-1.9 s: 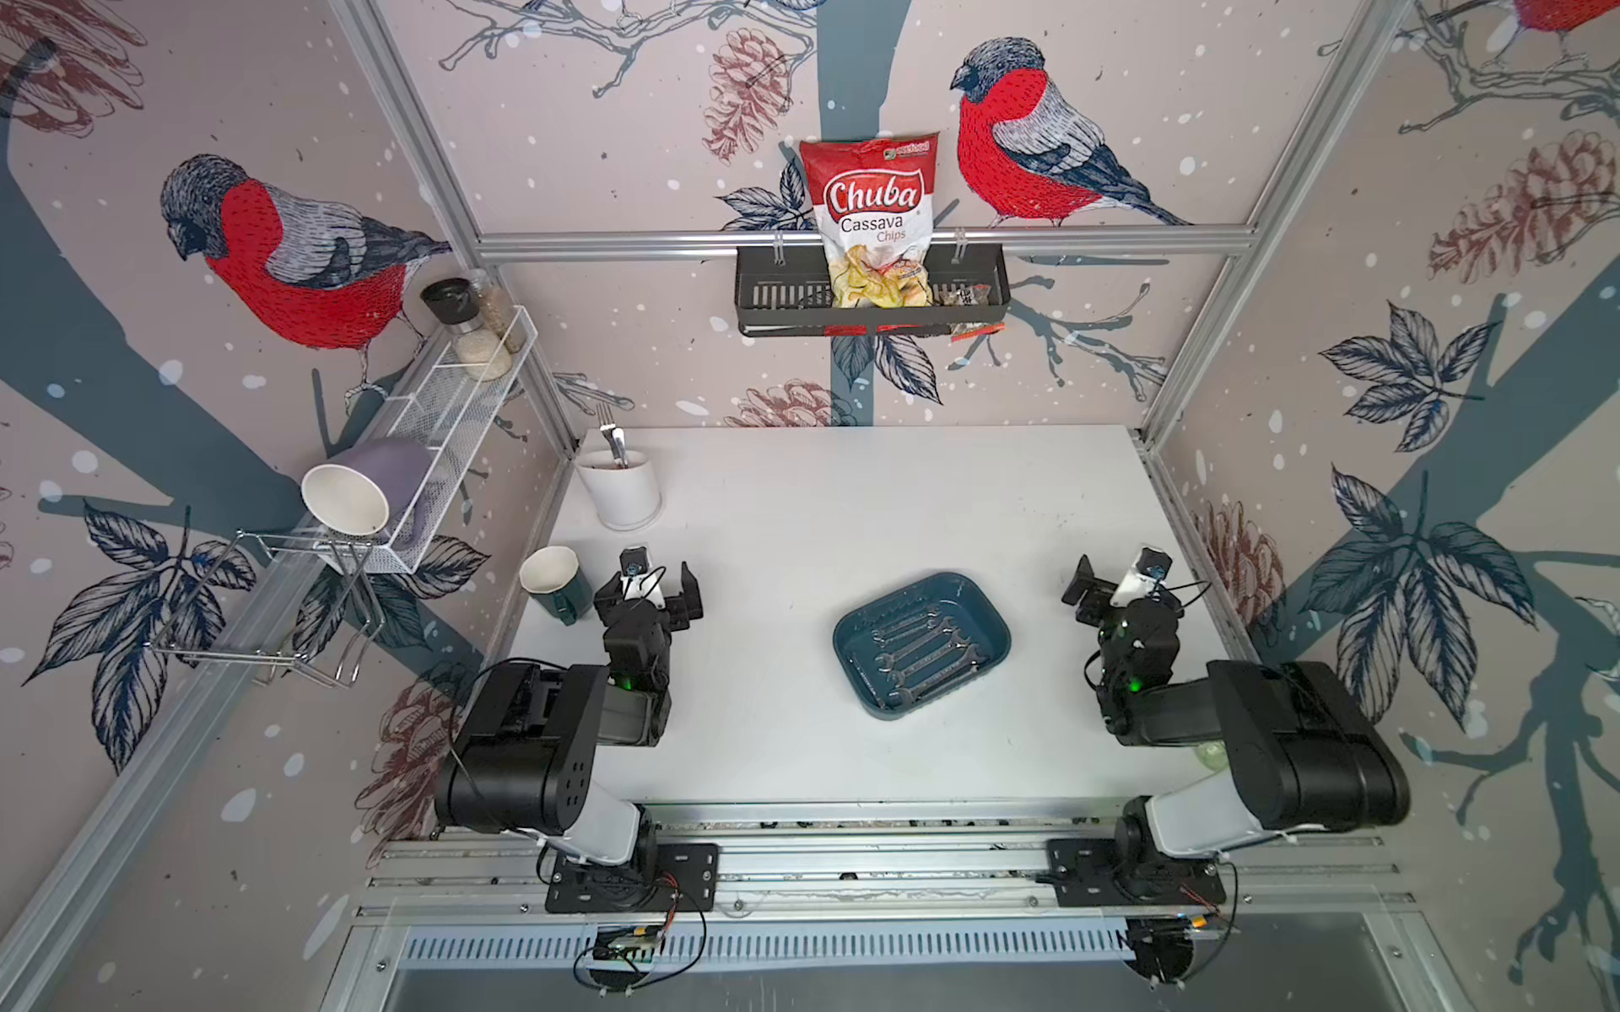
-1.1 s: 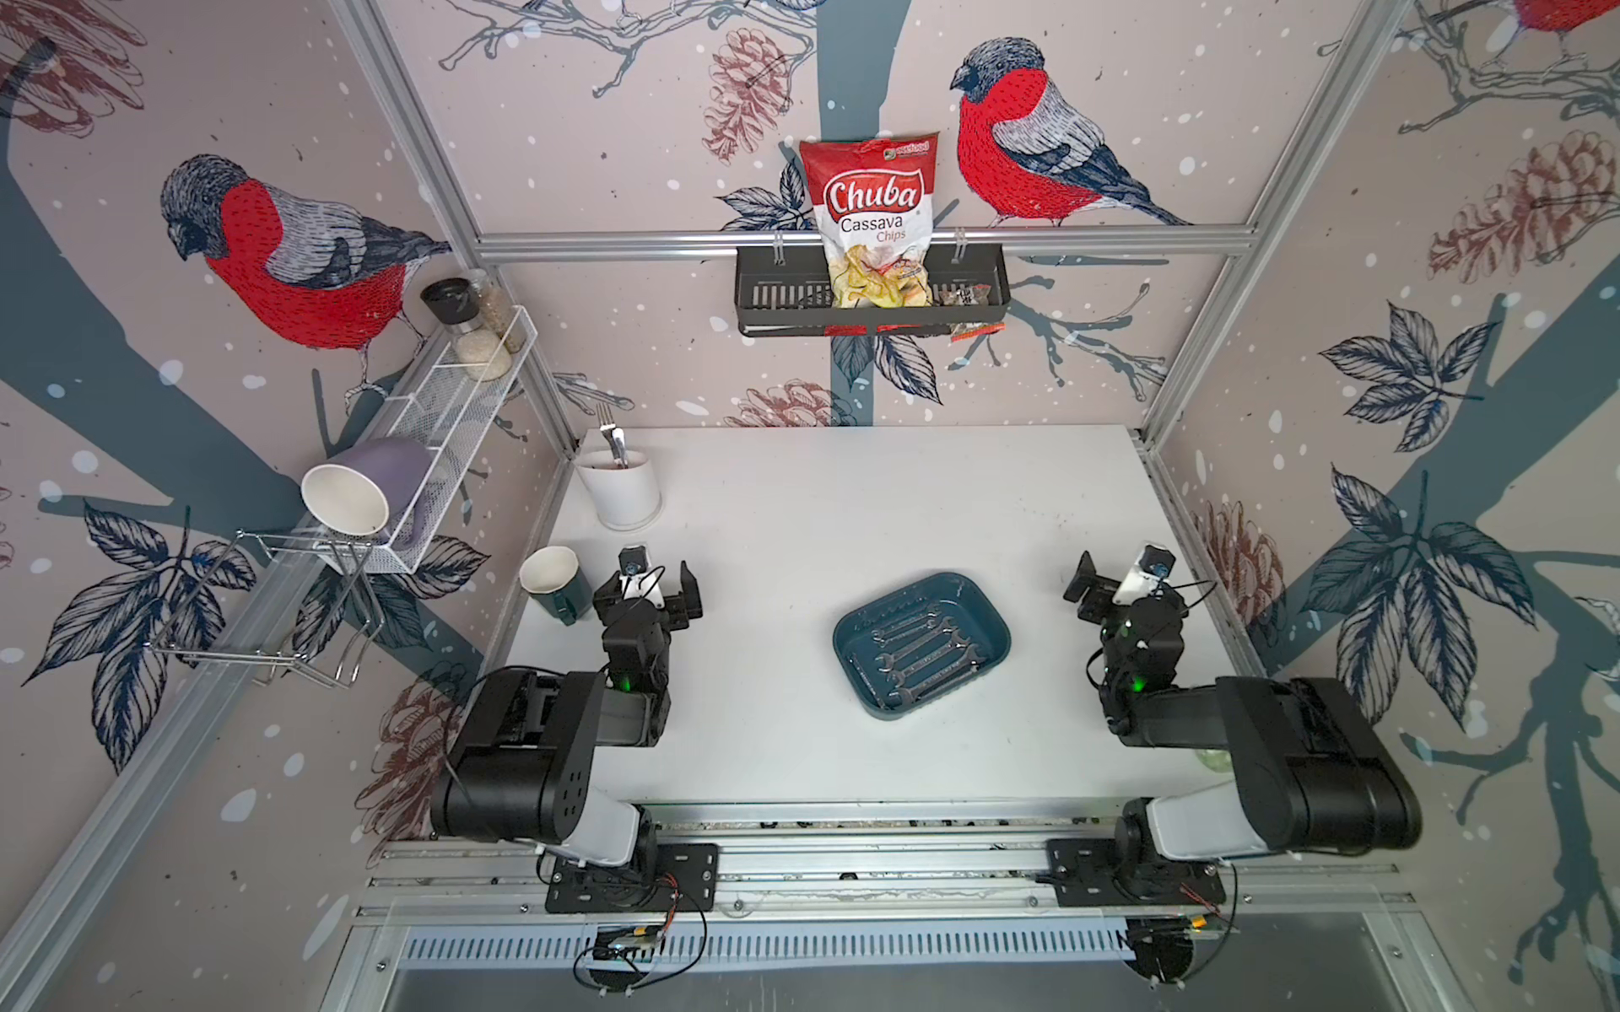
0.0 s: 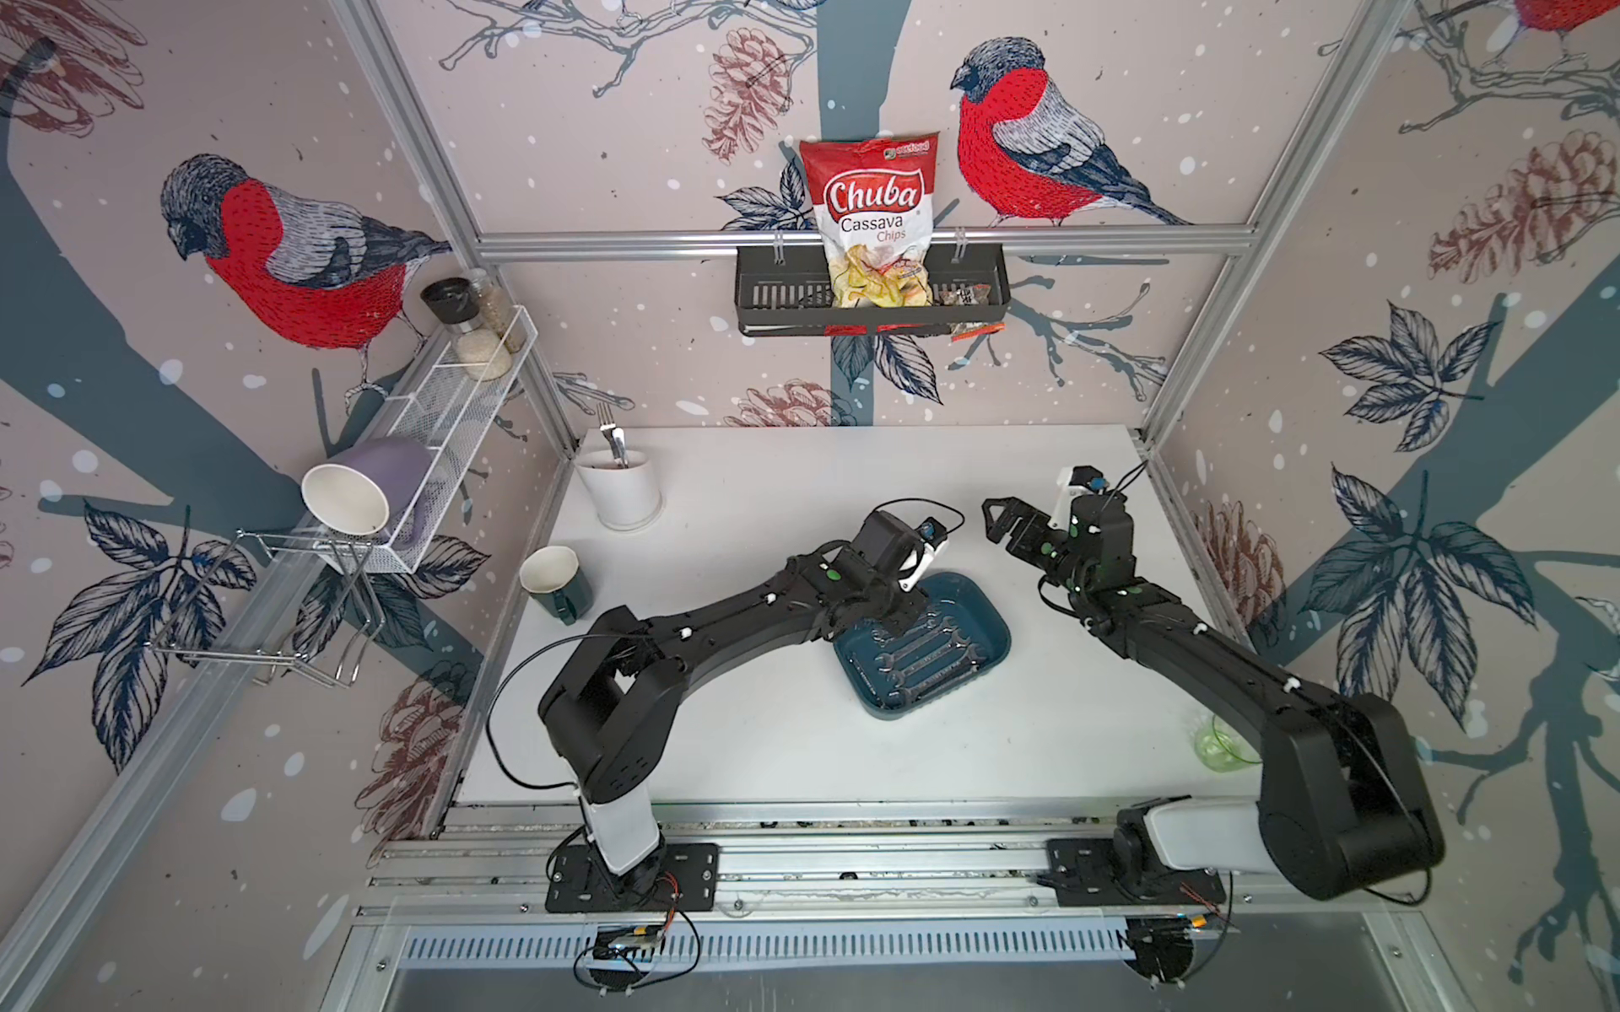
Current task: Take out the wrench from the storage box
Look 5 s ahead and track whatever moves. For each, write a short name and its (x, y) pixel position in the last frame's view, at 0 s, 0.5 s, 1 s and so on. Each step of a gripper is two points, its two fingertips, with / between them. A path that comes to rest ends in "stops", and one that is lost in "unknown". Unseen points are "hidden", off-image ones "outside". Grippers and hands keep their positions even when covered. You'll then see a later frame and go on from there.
left gripper: (886, 625)/(919, 615) (904, 663)/(934, 645) (896, 657)/(924, 640) (888, 650)/(914, 635) (897, 658)/(918, 643) (899, 660)/(919, 645) (899, 656)/(919, 641) stops

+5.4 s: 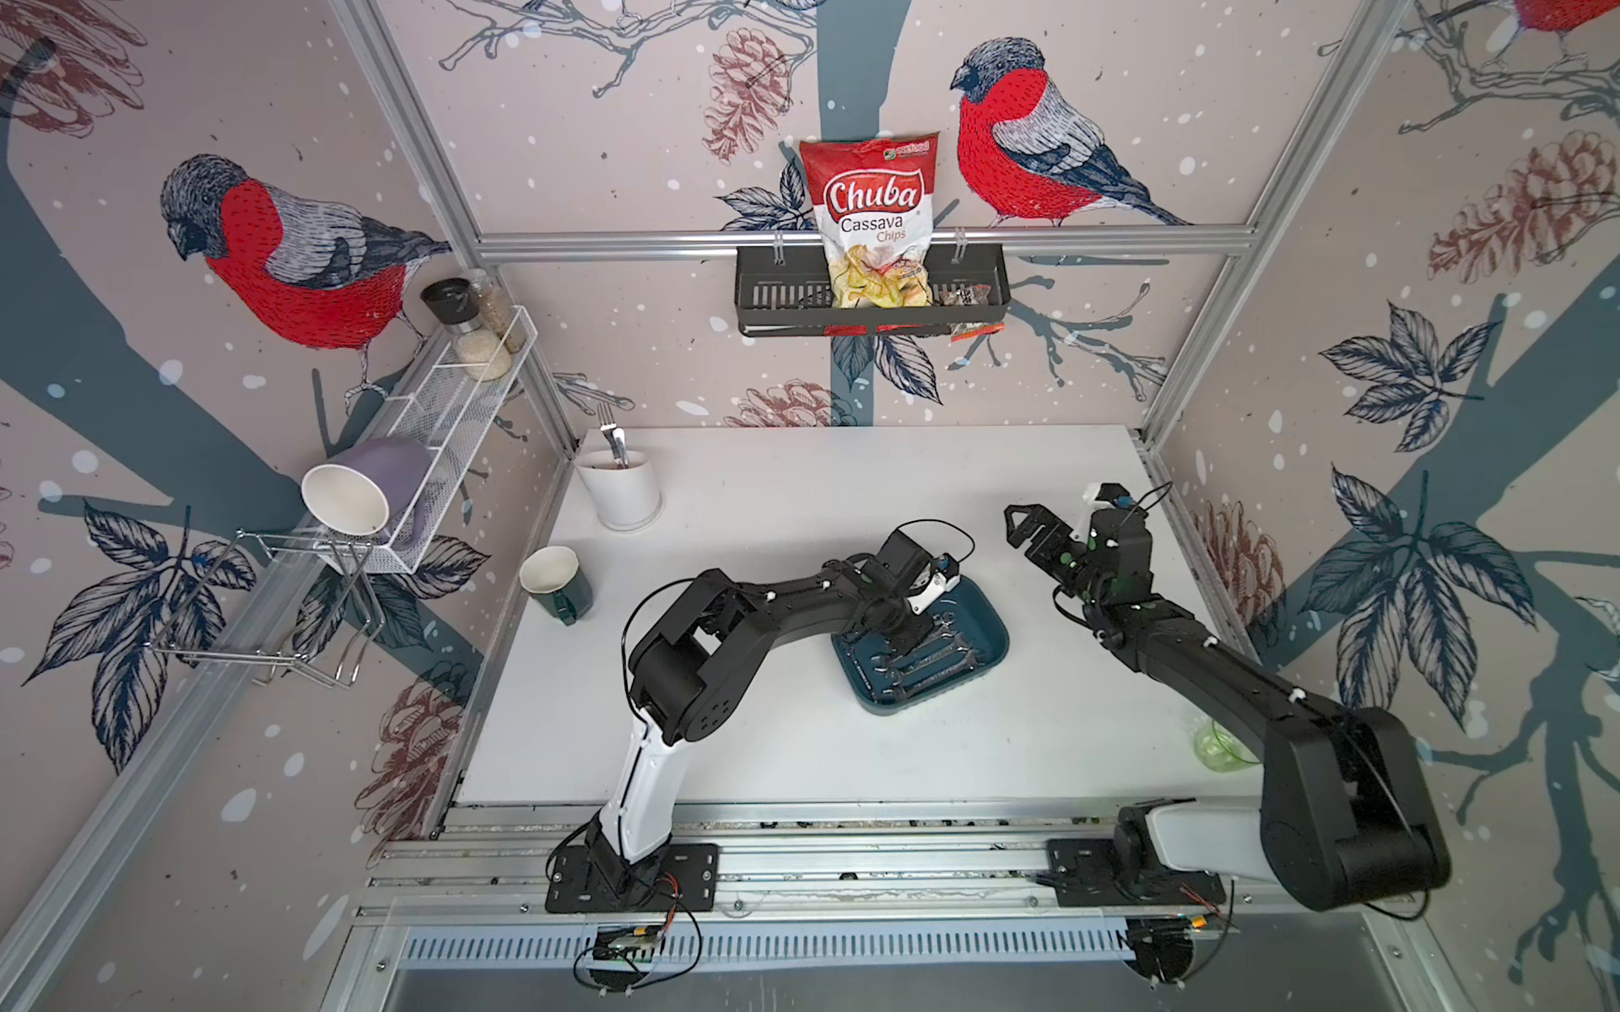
left gripper: (904, 648)/(921, 635) (902, 636)/(923, 622) (896, 610)/(921, 589) (900, 644)/(925, 625) (902, 649)/(926, 632) (903, 647)/(925, 631) (903, 645)/(924, 629) (901, 643)/(923, 628) (901, 645)/(921, 630) stops

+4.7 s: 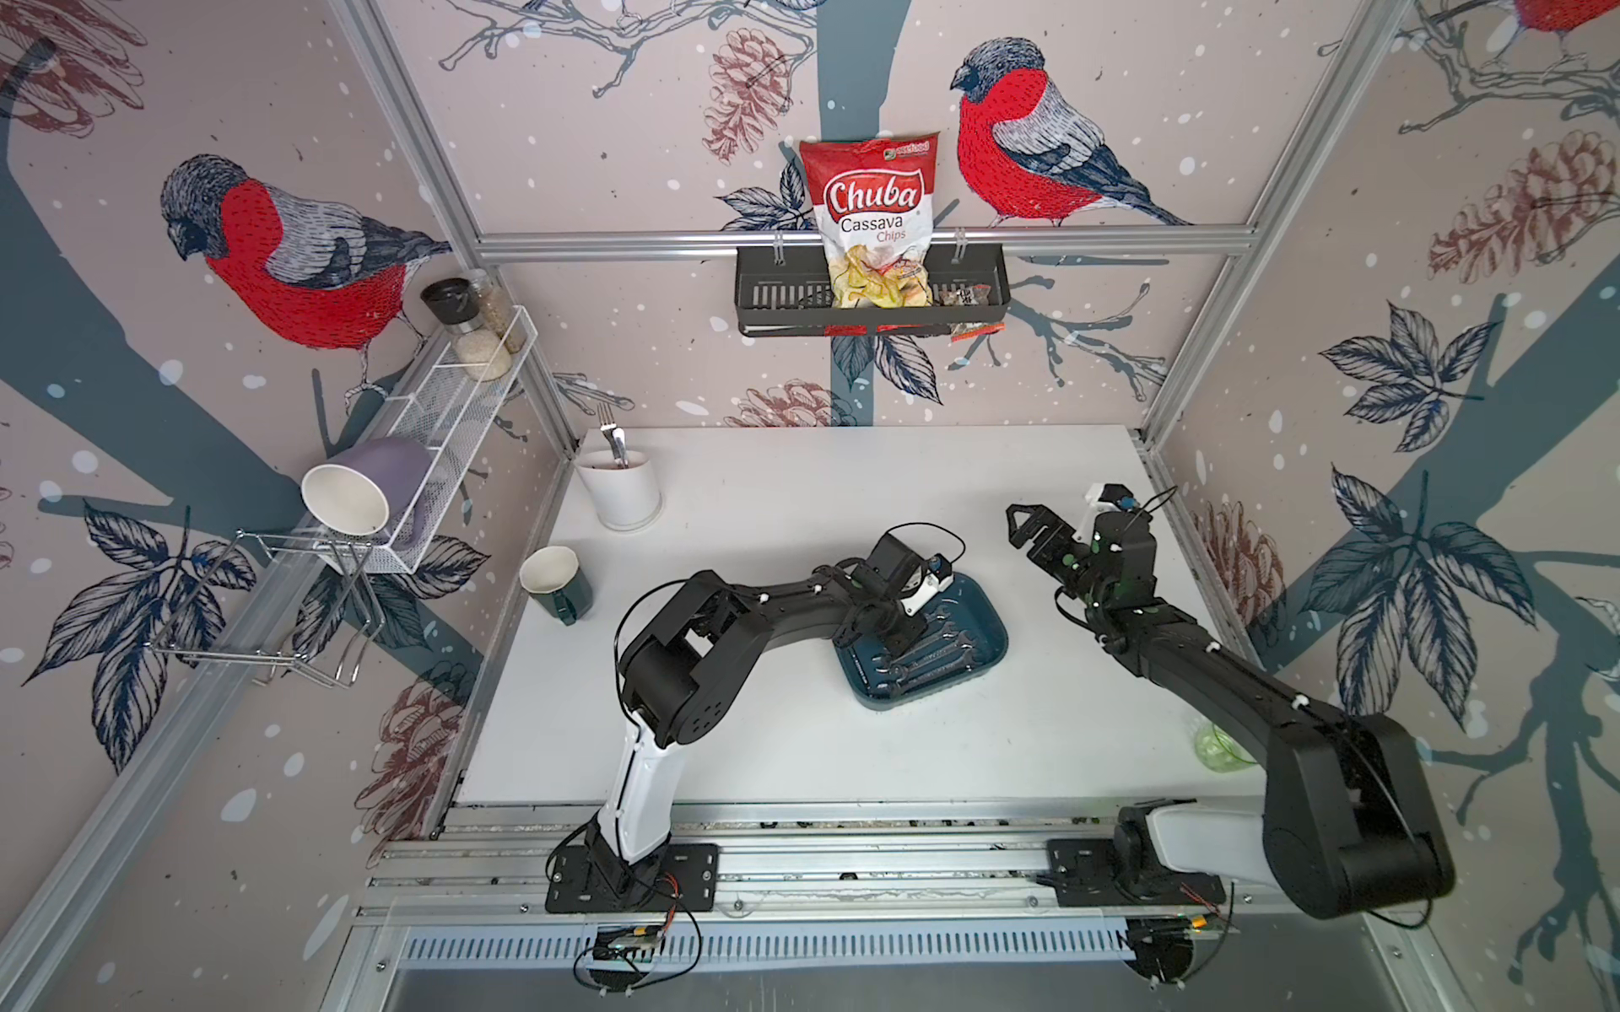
small silver wrench: hidden hidden hidden hidden (911, 607) (873, 572) (787, 584) (782, 597) stops
left gripper: (894, 653)/(916, 635) (895, 655)/(917, 638) (900, 653)/(918, 639) (906, 641)/(913, 633) (903, 632)/(910, 624) (861, 600)/(868, 592) (790, 597)/(800, 597) (780, 622)/(792, 622) (769, 614)/(795, 614) stops
right gripper: (1010, 506)/(1010, 539) (1010, 506)/(1010, 539) (1010, 506)/(1010, 539) (1010, 506)/(1010, 539) (1010, 506)/(1010, 539) (1010, 506)/(1012, 539) (987, 486)/(997, 519) (921, 562)/(926, 587) (894, 587)/(907, 606) (896, 617)/(921, 630) (894, 617)/(919, 630)

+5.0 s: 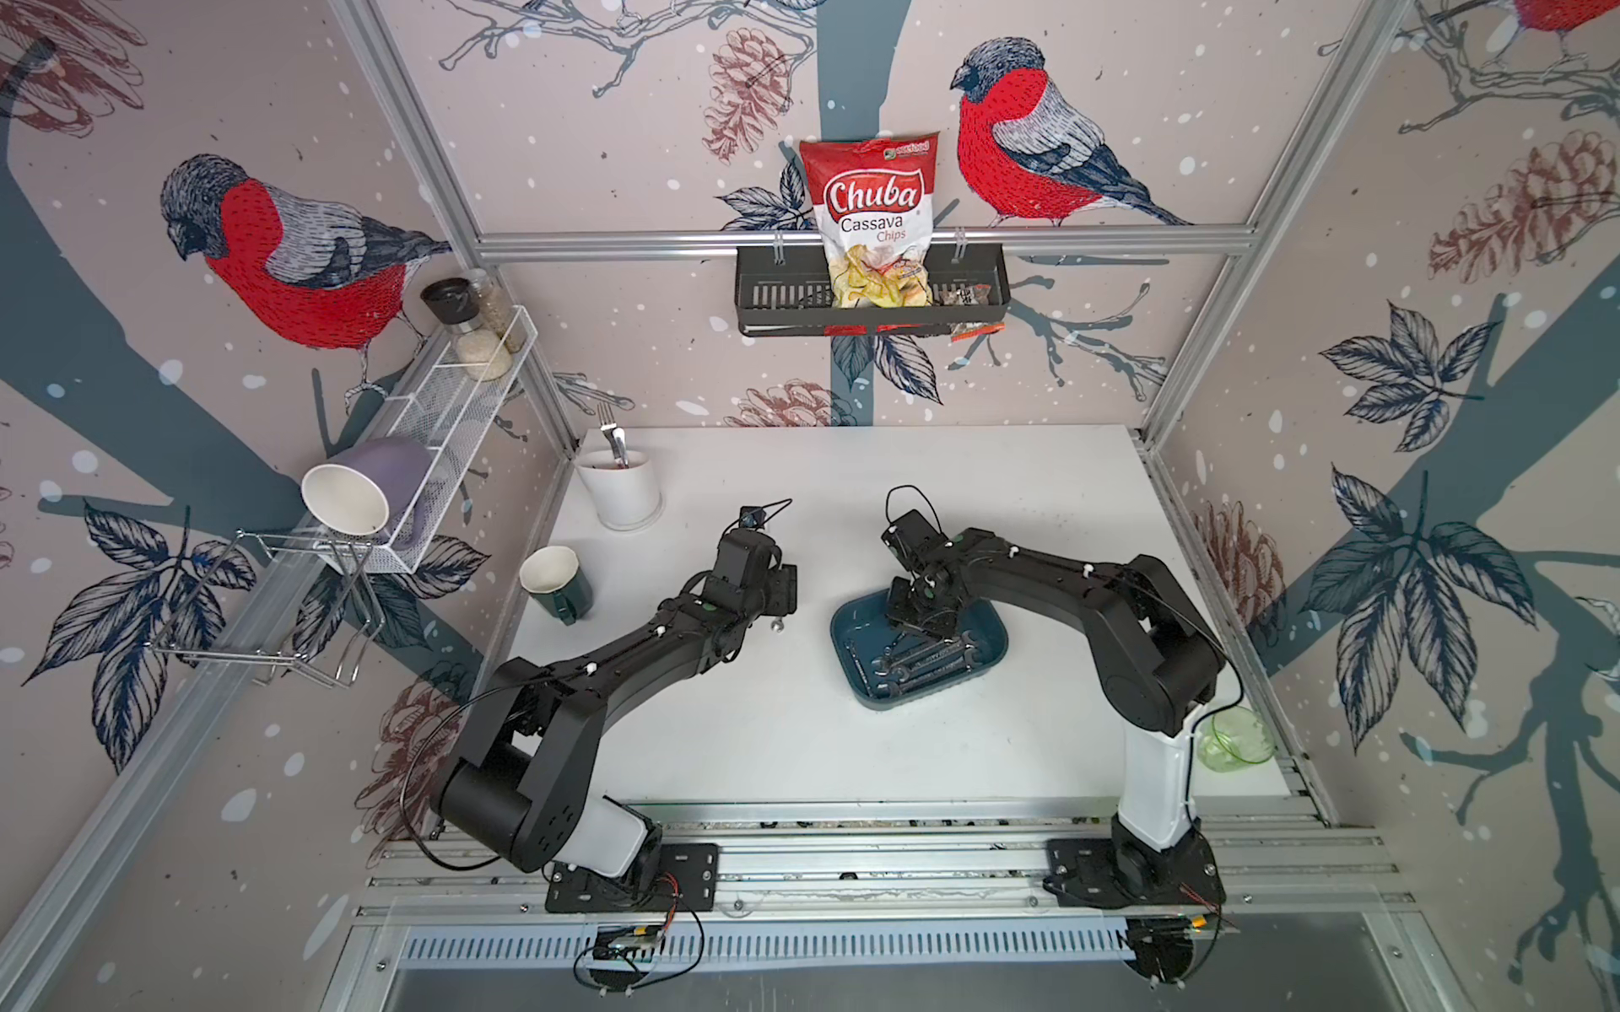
small silver wrench: (901, 640) (901, 640) (906, 638) (924, 605) (1058, 584) (1061, 614) (1048, 622) stops
left gripper: (767, 610)/(792, 610) (765, 610)/(790, 610) (764, 610)/(790, 610) (764, 610)/(790, 610) (767, 610)/(792, 610) (837, 617)/(863, 611) (906, 657)/(929, 639) (909, 666)/(930, 650) (914, 668)/(931, 653) (899, 650)/(909, 643) (899, 650)/(909, 643)
right gripper: (894, 617)/(919, 630) (889, 620)/(914, 632) (901, 627)/(911, 630) (919, 597)/(929, 600) (1053, 577)/(1063, 582) (1055, 606)/(1068, 609) (1038, 614)/(1058, 617) (1029, 593)/(1059, 603) (1035, 569)/(1061, 584) stops

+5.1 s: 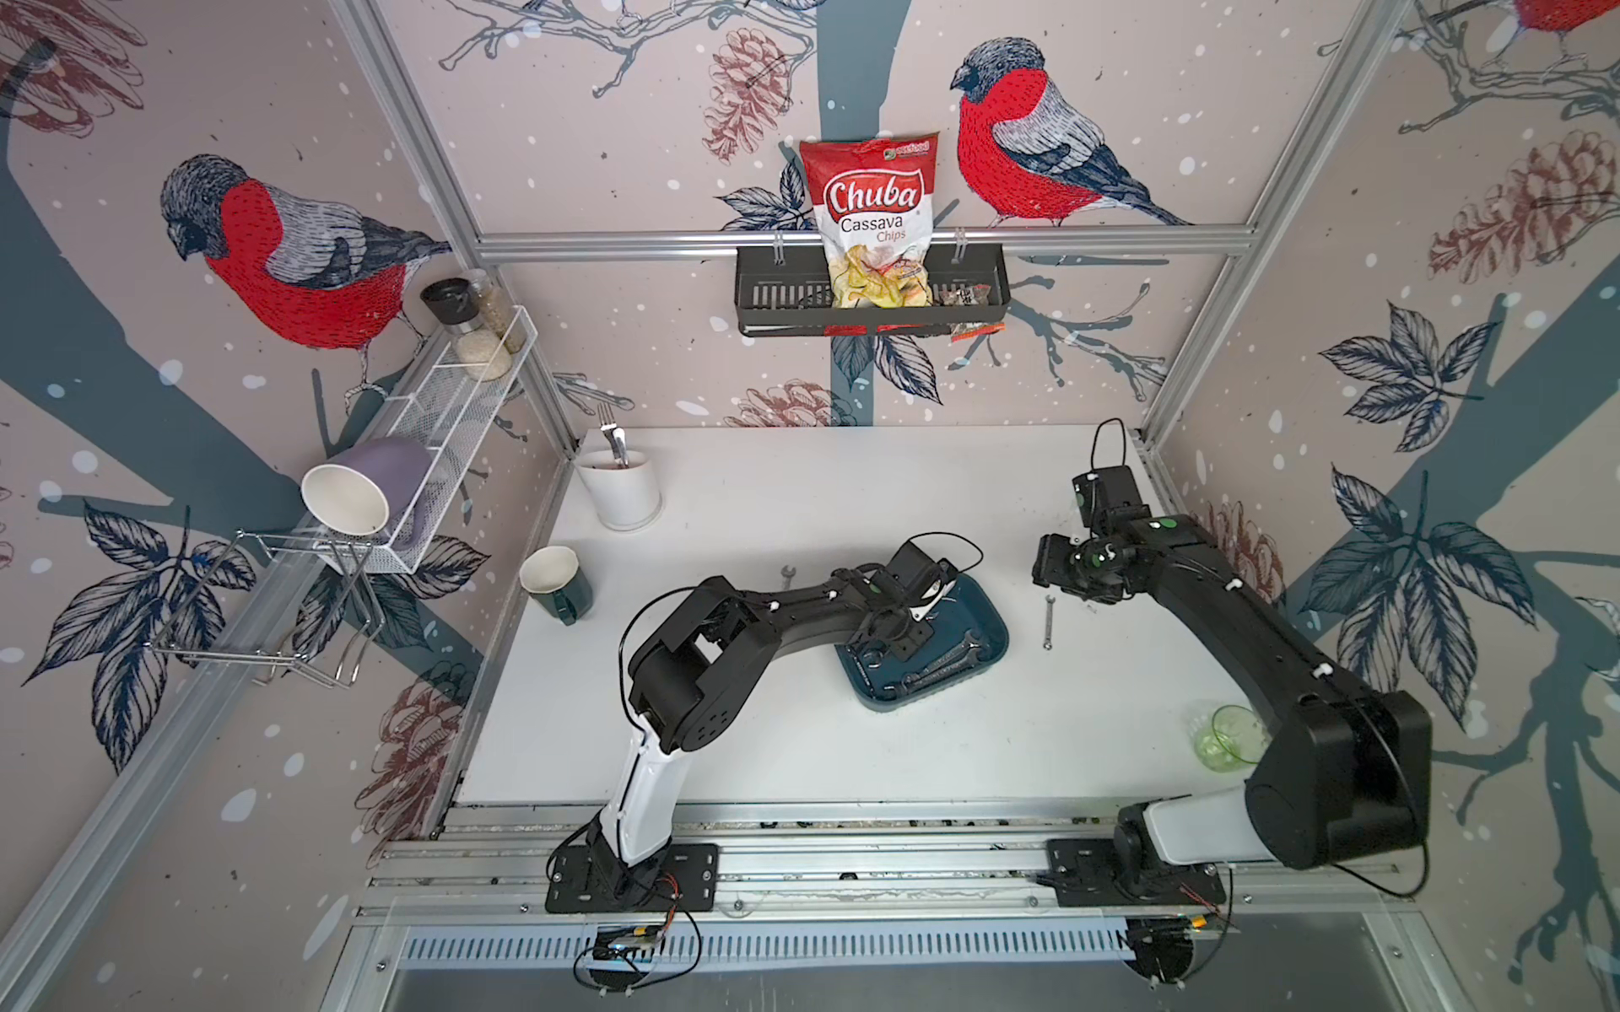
medium silver wrench: (899, 640) (899, 636) (883, 601) (810, 586) (802, 608) stops
left gripper: (899, 650)/(909, 643) (902, 644)/(912, 636) (886, 611)/(897, 606) (812, 596)/(824, 598) (800, 621)/(821, 621) (803, 608)/(829, 610) (841, 618)/(866, 614) (896, 653)/(922, 637) (910, 667)/(931, 651) (903, 650)/(916, 640) (899, 648)/(924, 630)
right gripper: (1035, 572)/(1061, 587) (1034, 566)/(1059, 581) (1038, 562)/(1061, 579) (1025, 562)/(1045, 580) (998, 560)/(1012, 582) (992, 556)/(1001, 580) (1011, 557)/(1014, 584) (1037, 561)/(1033, 591) (1049, 566)/(1044, 599) stops

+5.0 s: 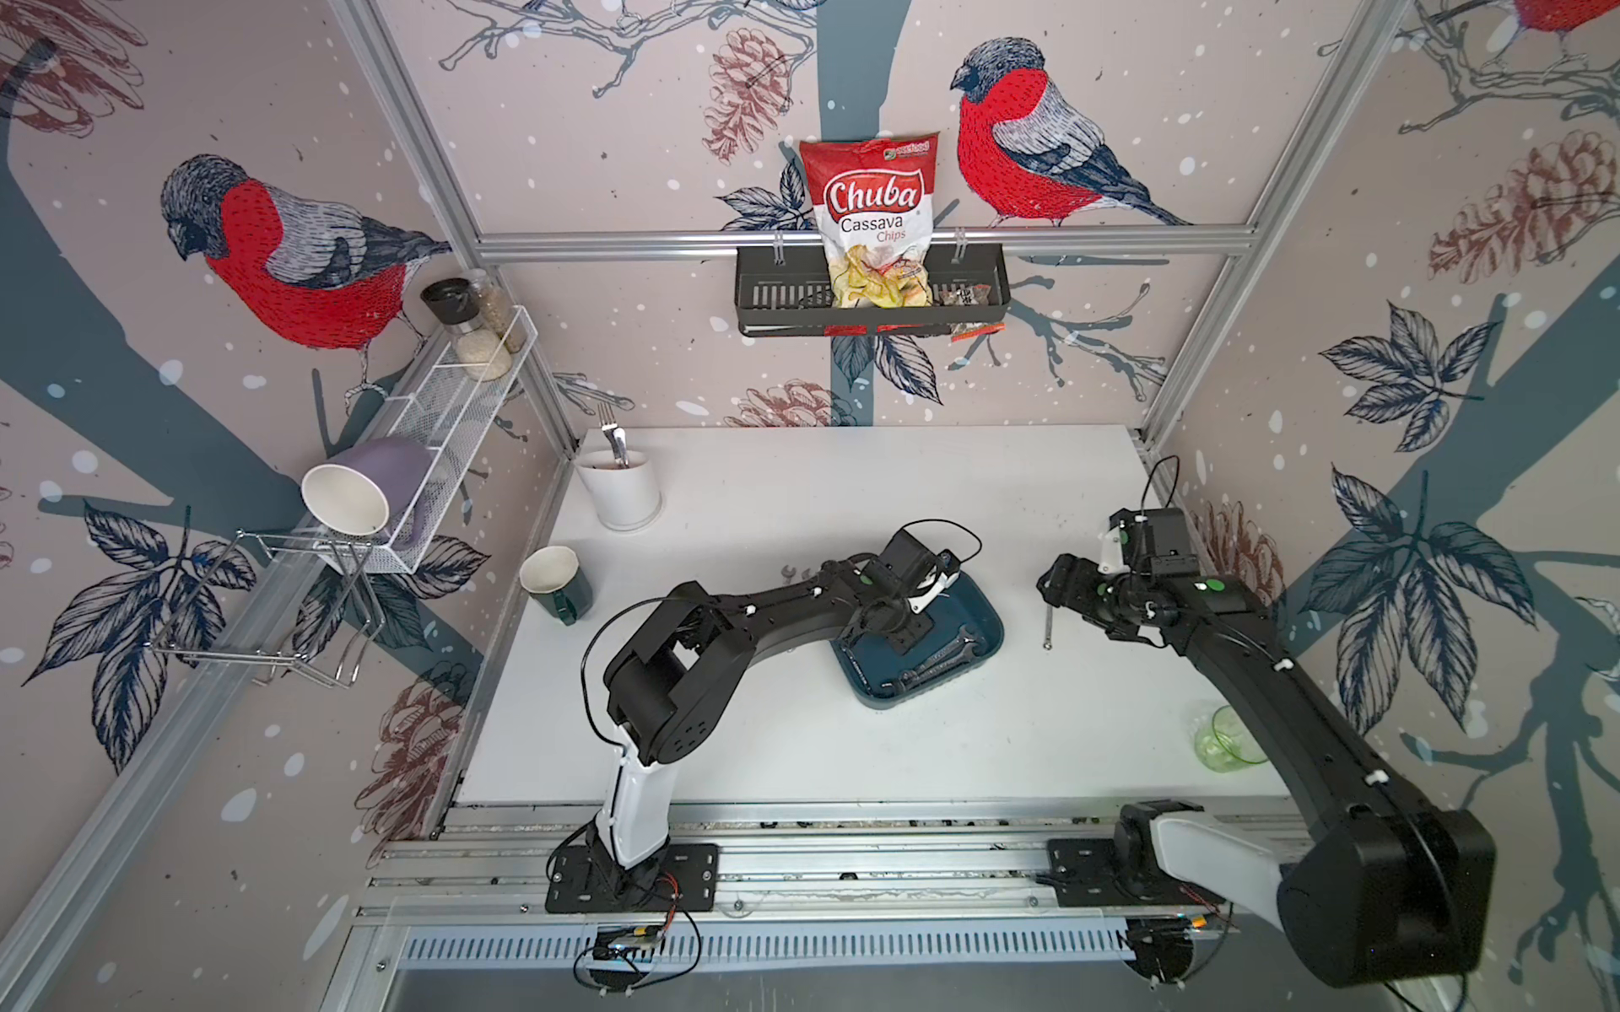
large silver wrench: (929, 663) (929, 660) (904, 630) (903, 627) (901, 625) (900, 625) (897, 627) (898, 617) (901, 595) (851, 557) (828, 577)
slim silver wrench: (931, 663) (931, 663) (916, 630) (916, 630) (917, 631) (920, 634) (913, 626) stops
left gripper: (899, 648)/(924, 630) (919, 676)/(942, 658) (894, 645)/(906, 638) (893, 645)/(916, 630) (893, 647)/(915, 631) (898, 651)/(917, 637) (894, 644)/(908, 633) (895, 633)/(907, 624) (898, 612)/(908, 605) (846, 579)/(856, 574) (828, 592)/(838, 592)

